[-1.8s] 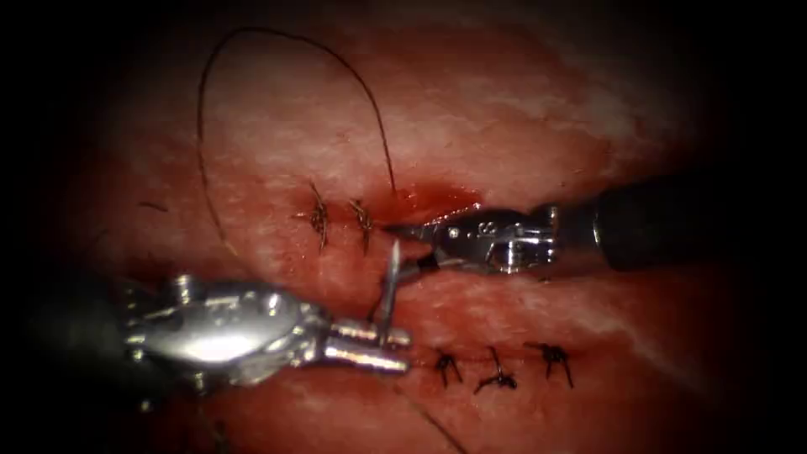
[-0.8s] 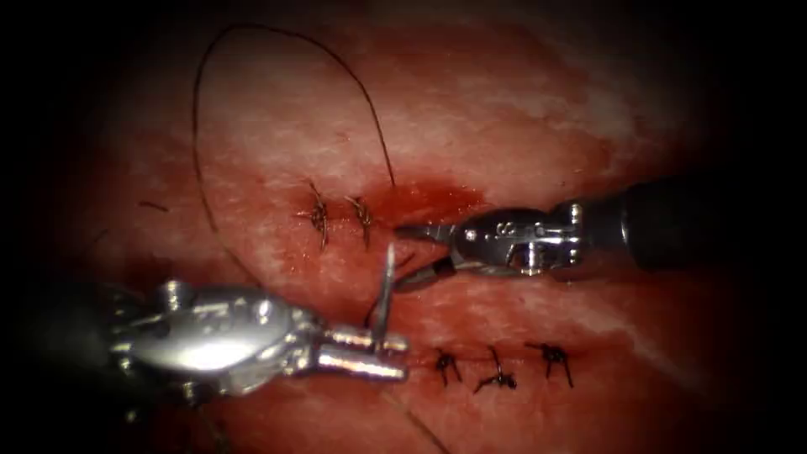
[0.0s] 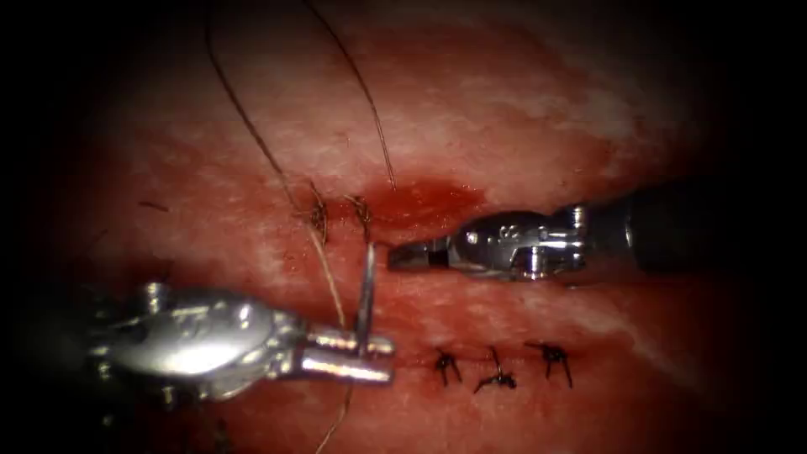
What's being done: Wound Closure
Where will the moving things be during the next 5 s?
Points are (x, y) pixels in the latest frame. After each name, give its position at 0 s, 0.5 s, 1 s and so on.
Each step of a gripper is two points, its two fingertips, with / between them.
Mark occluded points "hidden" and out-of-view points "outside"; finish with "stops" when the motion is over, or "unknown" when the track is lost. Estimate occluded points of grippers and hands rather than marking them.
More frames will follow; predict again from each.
curved suture needle: (367, 300) (291, 221) (240, 195) (208, 170) (204, 169) (203, 165) (194, 156) (173, 148) (164, 145) (168, 148) (171, 151)
dark suture thread: (303, 192) (300, 202) (288, 208) (271, 208) (265, 199) (277, 230) (275, 246) (270, 240) (281, 223) (282, 226) (282, 214)
left gripper: (393, 347)/(391, 377) (323, 252)/(324, 276) (269, 221)/(270, 240) (236, 193)/(237, 213) (233, 192)/(235, 213) (230, 184)/(231, 204) (221, 173)/(222, 190) (199, 157)/(201, 174) (190, 153)/(193, 168) (195, 155)/(197, 171) (199, 158)/(201, 175)
right gripper: (388, 255)/(388, 265) (357, 317)/(357, 328) (373, 257)/(372, 322) (409, 255)/(411, 315) (385, 271)/(386, 282) (349, 347)/(351, 361) (309, 348)/(329, 422) (375, 277)/(385, 342) (391, 274)/(394, 306) (329, 337)/(341, 378) (346, 338)/(358, 400)

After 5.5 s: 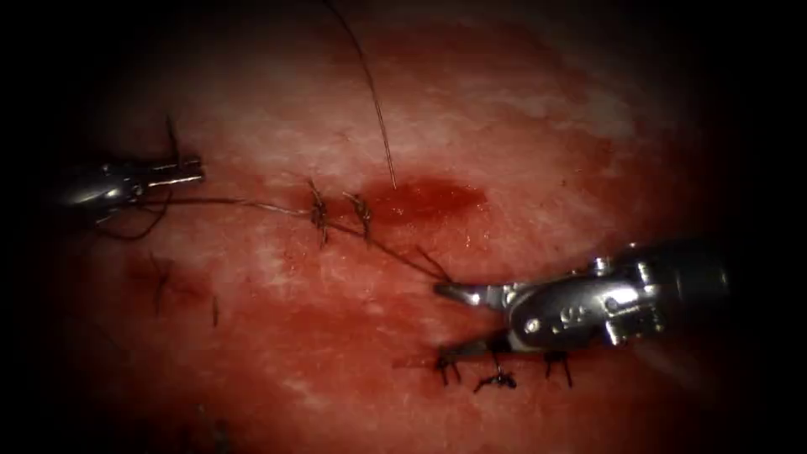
curved suture needle: (173, 153) (172, 152) (171, 151) (171, 151) (170, 155) (169, 158) (168, 161) (149, 148) (130, 135) (136, 133) (142, 134)
dark suture thread: (290, 183) (286, 197) (284, 202) (262, 227) (301, 225) (340, 223) (378, 221) (370, 212) (361, 203) (364, 206) (366, 210)
left gripper: (200, 161)/(203, 178) (200, 161)/(202, 178) (199, 161)/(202, 178) (200, 161)/(203, 178) (200, 162)/(202, 178) (199, 162)/(201, 179) (198, 163)/(200, 179) (169, 147)/(171, 162) (139, 132)/(142, 146) (143, 128)/(145, 143) (153, 130)/(155, 145)
right gripper: (435, 289)/(436, 354) (430, 272)/(435, 337) (414, 295)/(415, 308) (366, 362)/(368, 376) (406, 338)/(411, 373) (446, 315)/(455, 370) (487, 291)/(498, 367) (484, 289)/(495, 365) (481, 287)/(491, 364) (454, 265)/(459, 336) (432, 258)/(436, 318)

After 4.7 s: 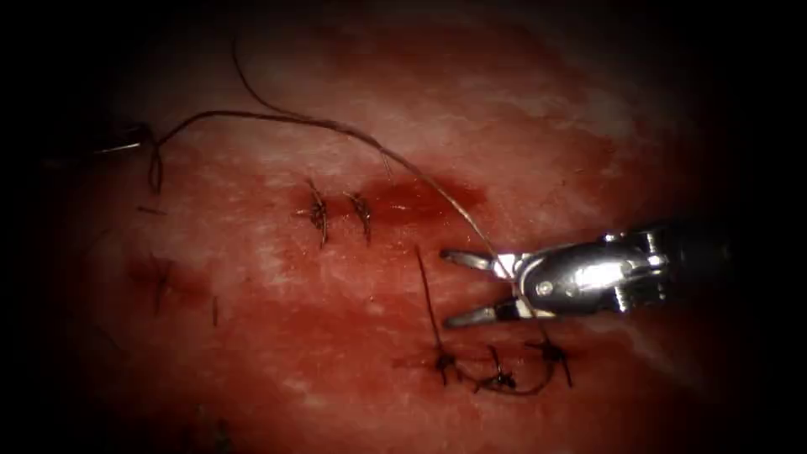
curved suture needle: (141, 134) (143, 134) (144, 136) (144, 136) (144, 136) (144, 136) (145, 137) (148, 138) (156, 144) (161, 148) (164, 149)
dark suture thread: (366, 208) (366, 211) (367, 212) (374, 172) (376, 184) (375, 214) (367, 197) (345, 149) (347, 132) (352, 130) (360, 124)
left gripper: (148, 127)/(150, 143) (156, 131)/(159, 146) (159, 135)/(161, 150) (160, 136)/(162, 151) (160, 136)/(163, 152) (161, 137)/(163, 153) (163, 138)/(165, 153) (167, 139)/(169, 154) (174, 143)/(177, 158) (179, 147)/(182, 162) (182, 148)/(184, 163)
right gripper: (441, 255)/(444, 323) (425, 260)/(431, 314) (405, 261)/(411, 315) (402, 308)/(404, 327) (383, 351)/(385, 363) (359, 389)/(362, 403) (384, 344)/(382, 369) (463, 198)/(449, 255) (406, 83)/(380, 126) (349, 98)/(323, 138) (330, 112)/(316, 135)

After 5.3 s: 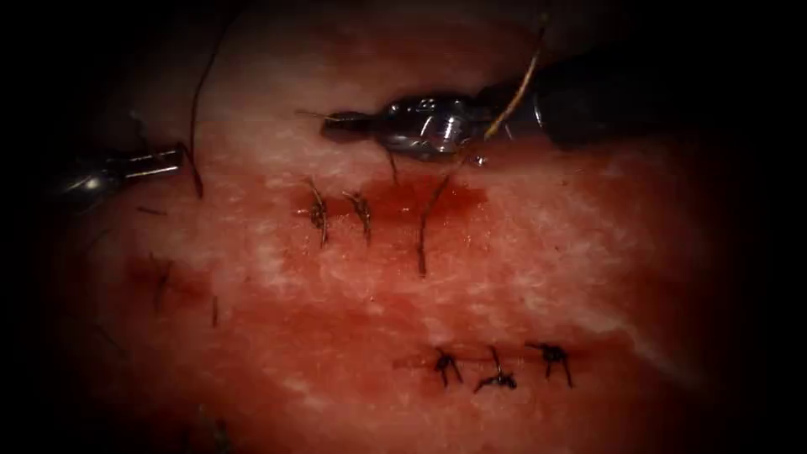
curved suture needle: (165, 149) (175, 153) (166, 152) (251, 129) (359, 101) (363, 93) (364, 87) (364, 83) (364, 81) (351, 90) (329, 105)
dark suture thread: (366, 120) (424, 138) (425, 137) (445, 140) (473, 145) (477, 143) (476, 140) (475, 139) (475, 139) (477, 143) (478, 149)
left gripper: (183, 149)/(185, 164) (187, 154)/(188, 172) (182, 153)/(183, 171) (200, 122)/(205, 174) (224, 84)/(233, 179) (385, 3)/(417, 63) (403, 1)/(424, 21) (390, 11)/(397, 21) (404, 8)/(414, 31) (412, 2)/(424, 26) (395, 5)/(399, 21)
right gripper: (324, 120)/(320, 131) (357, 123)/(354, 134) (404, 99)/(383, 141) (433, 93)/(407, 142) (456, 93)/(431, 141) (432, 98)/(407, 148) (425, 103)/(399, 151) (422, 105)/(396, 154) (421, 105)/(395, 155) (418, 107)/(392, 156) (415, 109)/(389, 158)

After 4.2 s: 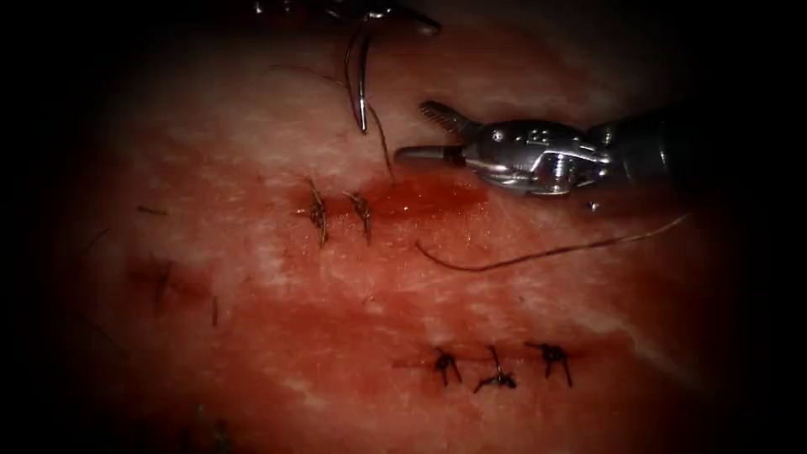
curved suture needle: (364, 81) (342, 96) (320, 111) (202, 139) (204, 204) (183, 230) (151, 309) (161, 406) (136, 351) (224, 185) (264, 119)
dark suture thread: (475, 139) (477, 145) (479, 151) (429, 149) (435, 189) (419, 214) (405, 221) (410, 221) (385, 208) (377, 172) (382, 161)
left gripper: (422, 0)/(439, 29) (405, 3)/(414, 24) (388, 6)/(390, 19) (260, 30)/(262, 43) (279, 136)/(281, 149) (253, 199)/(255, 212) (227, 273)/(230, 288) (247, 361)/(250, 377) (231, 289)/(233, 311) (337, 91)/(339, 107) (376, 32)/(377, 46)
right gripper: (420, 106)/(395, 155) (417, 108)/(391, 157) (414, 110)/(387, 159) (406, 102)/(381, 155) (364, 91)/(335, 153) (371, 108)/(368, 119) (383, 111)/(374, 130) (402, 84)/(367, 144) (383, 108)/(351, 165) (341, 148)/(315, 210) (311, 177)/(292, 245)

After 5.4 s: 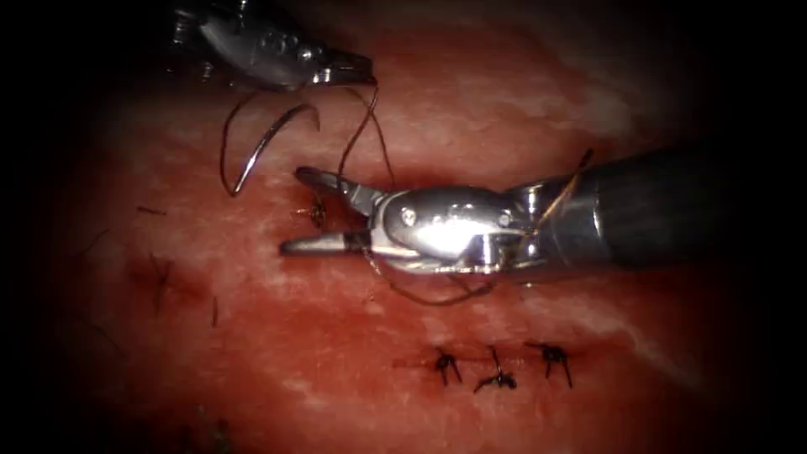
curved suture needle: (271, 141) (258, 174) (243, 216) (231, 255) (212, 266) (209, 269) (202, 268) (178, 257) (124, 239) (124, 285) hidden
dark suture thread: (398, 192) (416, 189) (410, 181) (400, 174) (356, 161) (334, 161) (329, 159) (328, 158) (326, 177) (325, 194) (309, 189)
left gripper: (373, 64)/(375, 82) (348, 117)/(349, 131) (343, 181)/(344, 196) (335, 233)/(335, 250) (301, 214)/(303, 232) (298, 218)/(299, 235) (286, 215)/(288, 231) (259, 194)/(260, 211) (172, 163)/(174, 182) (140, 240)/(141, 264) outside
right gripper: (296, 173)/(280, 247) (309, 144)/(290, 219) (330, 110)/(303, 174) (340, 84)/(305, 141) (306, 62)/(275, 112) (293, 64)/(266, 113) (301, 77)/(287, 104) (323, 87)/(318, 98) (394, 108)/(385, 118) (395, 122)/(386, 131) (410, 119)/(401, 127)

